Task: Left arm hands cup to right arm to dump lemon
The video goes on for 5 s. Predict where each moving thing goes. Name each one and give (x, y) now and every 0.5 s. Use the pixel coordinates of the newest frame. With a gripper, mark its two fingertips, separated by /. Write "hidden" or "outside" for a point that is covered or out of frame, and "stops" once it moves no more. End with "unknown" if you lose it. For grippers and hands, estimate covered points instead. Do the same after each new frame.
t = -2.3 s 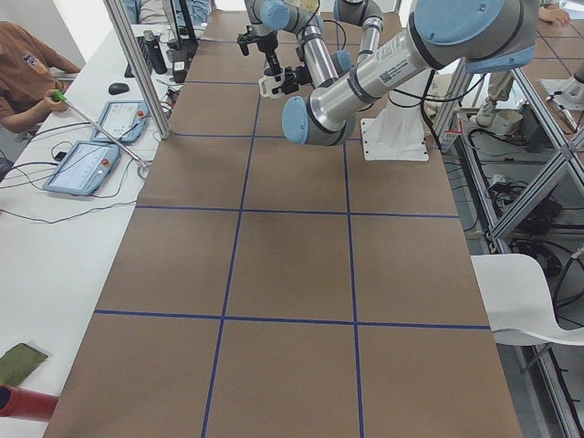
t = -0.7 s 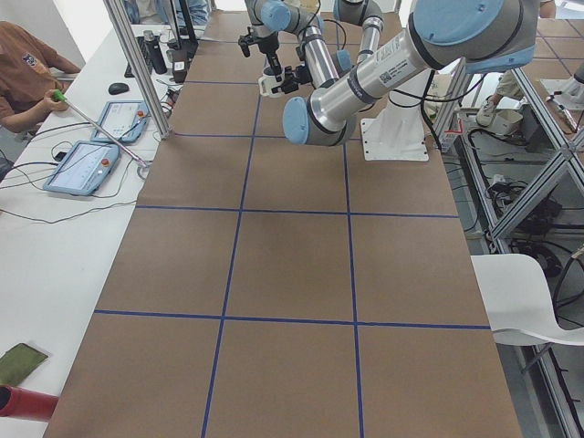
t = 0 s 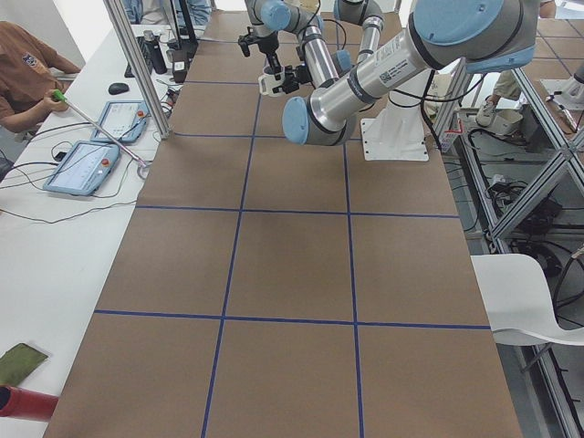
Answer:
white mug: (271, 82) (270, 82) (266, 79) (261, 76) (248, 87) (229, 106) (225, 135) (235, 186) (248, 221) (261, 238) (268, 240)
robot's left gripper: (279, 80)/(279, 80) (279, 80)/(278, 80) (275, 78)/(274, 78) (264, 74)/(264, 73) (249, 81)/(249, 80) (231, 108)/(231, 107) (226, 153)/(226, 152) (237, 203)/(237, 202) (250, 229)/(250, 228) (262, 244)/(262, 243) (269, 249)/(269, 248)
robot's right gripper: (272, 88)/(269, 77) (273, 89)/(270, 77) (275, 89)/(272, 78) (276, 88)/(273, 78) (274, 84)/(270, 73) (258, 82)/(254, 71) (242, 76)/(239, 64) (242, 65)/(240, 55) (251, 43)/(250, 34) (270, 27)/(269, 18) (283, 25)/(281, 16)

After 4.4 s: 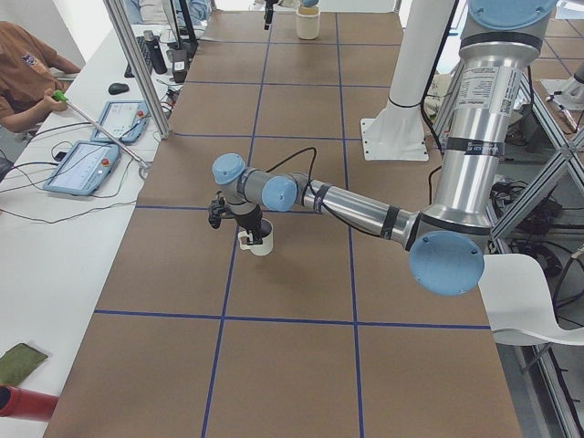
white mug: (259, 238) (266, 240) (273, 241) (277, 242) (280, 243) stops
robot's left gripper: (259, 242)/(260, 241) (268, 249)/(268, 248) (274, 247)/(274, 246) (280, 245)/(280, 244) (282, 247)/(282, 246) (282, 247)/(282, 237) (277, 237)/(279, 213) (260, 264)/(266, 238) (253, 289)/(258, 260) (249, 300)/(252, 269) (245, 304)/(249, 272)
robot's right gripper: (265, 29)/(264, 19) (281, 25)/(280, 16) (285, 25)/(283, 17) (285, 25)/(283, 17) (285, 25)/(283, 17) (285, 24)/(283, 17) (284, 22)/(282, 14) (286, 19)/(284, 11) (292, 15)/(290, 8) (297, 14)/(294, 8) (297, 14)/(295, 7)

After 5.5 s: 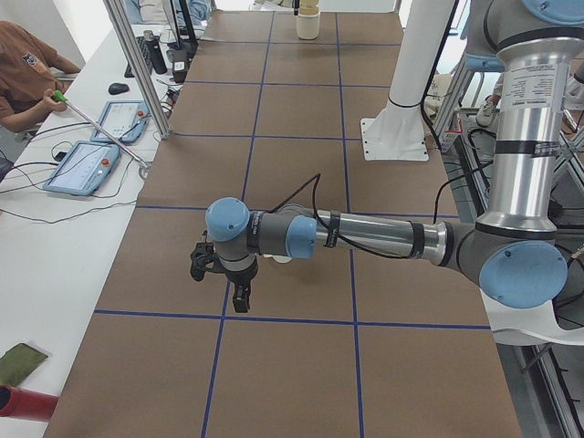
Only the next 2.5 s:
robot's left gripper: (246, 307)/(250, 275) (256, 310)/(259, 279) stops

